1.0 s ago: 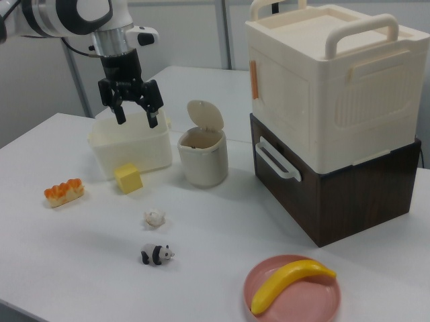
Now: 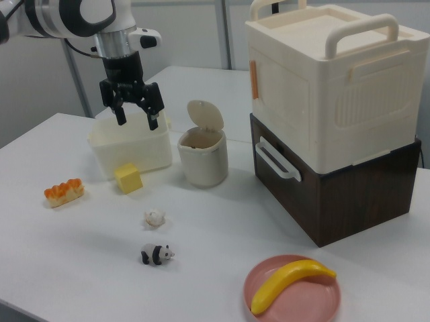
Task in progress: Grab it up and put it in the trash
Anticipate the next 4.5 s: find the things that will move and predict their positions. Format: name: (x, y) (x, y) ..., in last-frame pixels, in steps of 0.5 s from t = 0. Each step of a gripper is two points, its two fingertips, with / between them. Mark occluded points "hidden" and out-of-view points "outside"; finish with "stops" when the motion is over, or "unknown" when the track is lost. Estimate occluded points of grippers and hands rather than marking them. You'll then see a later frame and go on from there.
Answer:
gripper: (155, 129)/(126, 125) (153, 140)/(123, 135) (162, 174)/(134, 168) (167, 205)/(140, 199) (166, 224)/(142, 218) (161, 213)/(154, 212) (179, 147)/(171, 146) (200, 112)/(186, 111) (207, 115)/(182, 112) (179, 136)/(153, 132)

